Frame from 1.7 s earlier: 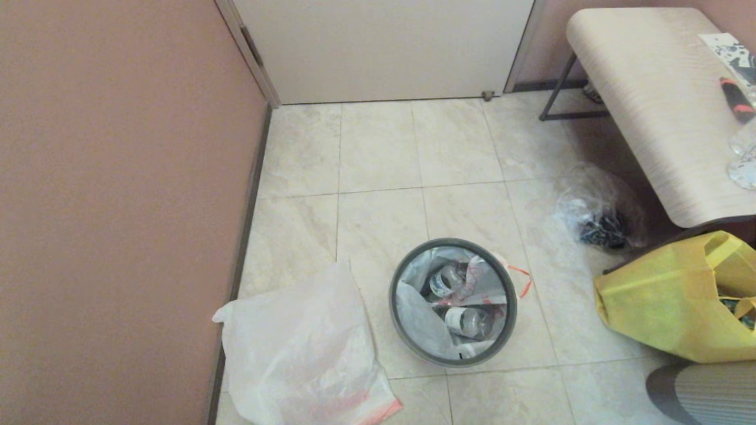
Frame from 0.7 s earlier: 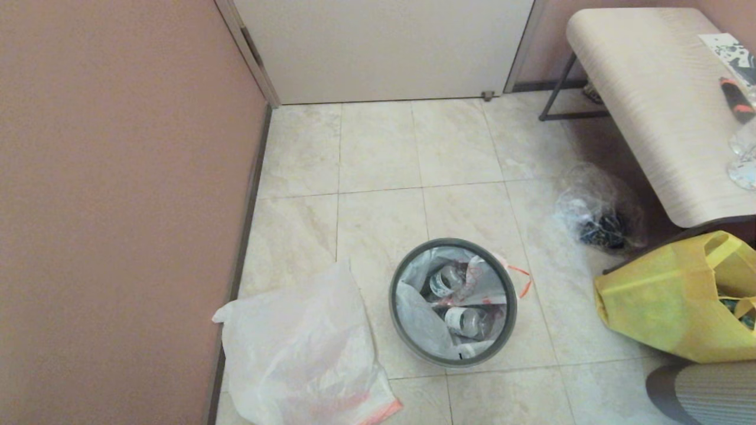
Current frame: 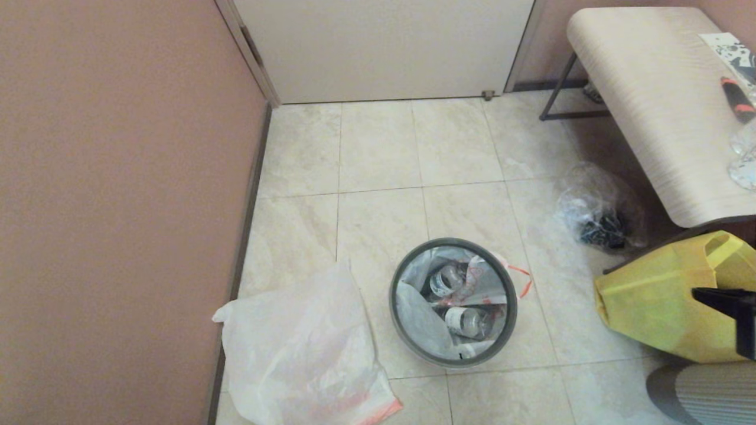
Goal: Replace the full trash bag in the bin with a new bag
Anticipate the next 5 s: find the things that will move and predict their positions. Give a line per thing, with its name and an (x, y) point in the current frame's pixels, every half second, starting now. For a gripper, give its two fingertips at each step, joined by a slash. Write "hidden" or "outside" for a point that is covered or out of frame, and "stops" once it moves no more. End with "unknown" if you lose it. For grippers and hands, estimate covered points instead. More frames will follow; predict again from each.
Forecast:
gray bin rim ring: (454, 302) (454, 302) (454, 302) (454, 303) (455, 304) (465, 308) (523, 323) (602, 344) (588, 347) (530, 344) (524, 343)
robot's right gripper: (696, 288)/(697, 288) (562, 273)/(563, 273) (514, 284)/(542, 276) (518, 283)/(520, 283) (514, 280)/(515, 280) (524, 279)/(526, 278) (602, 287)/(604, 287) (710, 325)/(713, 325) (657, 326)/(659, 326) (596, 330)/(611, 326) (581, 315)/(595, 313)

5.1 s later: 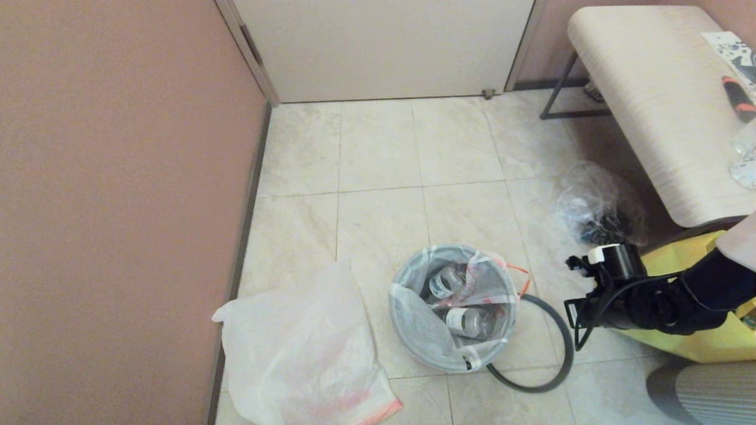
red-printed filled trash bag: (455, 307) (455, 307) (455, 307) (455, 307) (455, 307) (455, 307) (454, 307) (453, 307) (449, 307) (445, 306) (437, 290)
robot's right gripper: (580, 310)/(585, 309) (544, 280)/(562, 279) (517, 276)/(550, 273) (515, 280)/(537, 279) (527, 282)/(528, 282) (520, 284)/(521, 284) (499, 276)/(499, 276) (469, 276)/(469, 276) (434, 286)/(435, 286) (419, 278)/(419, 278) (411, 242)/(412, 242)

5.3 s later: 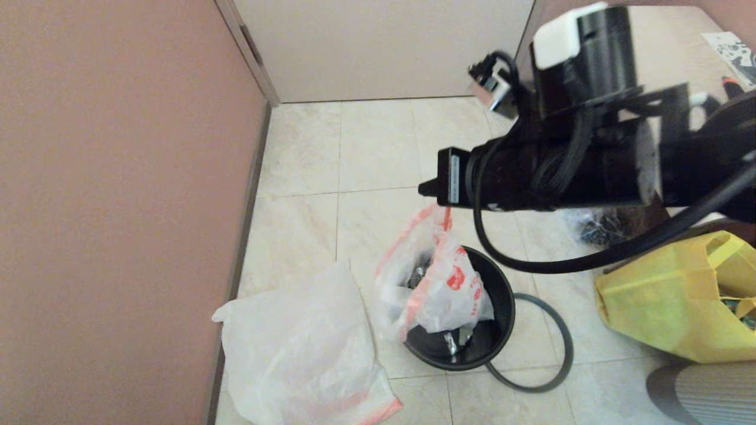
red-printed filled trash bag: (431, 280) (457, 208) (537, 127) (577, 130) (561, 160) (521, 203) (492, 222) (477, 231) stops
robot's right gripper: (423, 185)/(424, 185) outside outside outside (615, 104)/(616, 104) (586, 189)/(595, 191) (567, 165)/(602, 180) (571, 185)/(602, 203) (692, 263)/(694, 263) outside outside

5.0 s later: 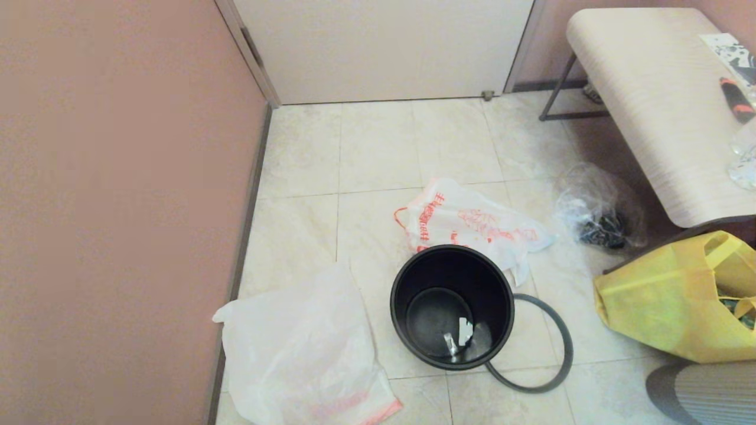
robot's left gripper: outside outside outside outside outside (92, 379)/(93, 380) (236, 375)/(237, 375) (297, 335)/(312, 340) (308, 309)/(339, 318) (321, 313)/(353, 326) (317, 301)/(350, 311)

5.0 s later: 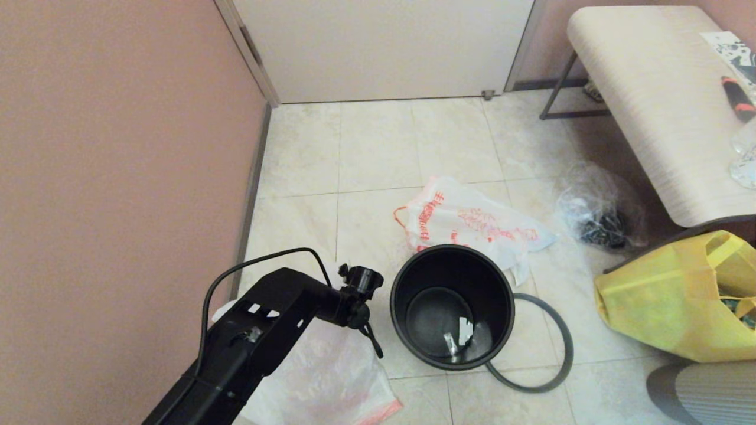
empty white trash bag: (306, 355) (306, 355) (306, 355) (305, 356) (304, 358) (304, 357) (307, 357) (319, 362) (341, 365) (386, 360) (431, 355)
robot's left gripper: (317, 301)/(350, 311) (333, 300)/(367, 308) (338, 300)/(371, 310) (321, 308)/(353, 319) (315, 313)/(347, 324) (319, 315)/(335, 321) (326, 321)/(327, 321) (333, 340)/(334, 340) (339, 362)/(341, 363) (410, 354)/(412, 354) (474, 308)/(475, 308)

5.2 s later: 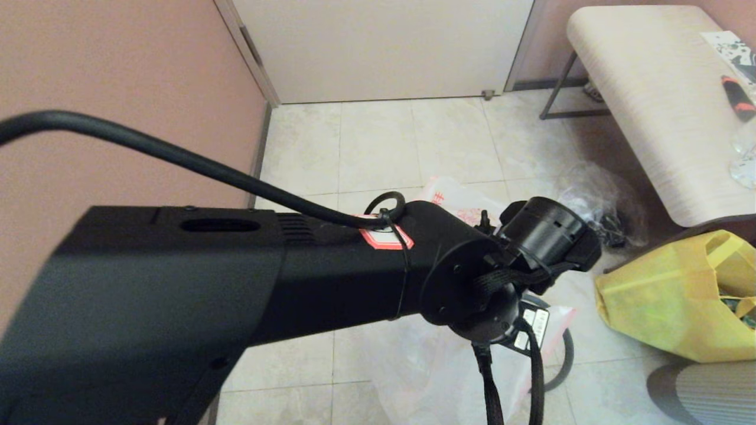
empty white trash bag: (449, 353) (496, 372) (475, 370) (457, 355) (456, 342) stops
robot's left gripper: (497, 319)/(498, 320) (545, 344)/(547, 345) (497, 302)/(499, 303) (463, 283)/(464, 283) (443, 298)/(443, 298) (438, 298)/(444, 303) (438, 292)/(467, 307) (417, 292)/(464, 305) (368, 279)/(416, 280) (348, 293)/(395, 290) (362, 299)/(389, 297)

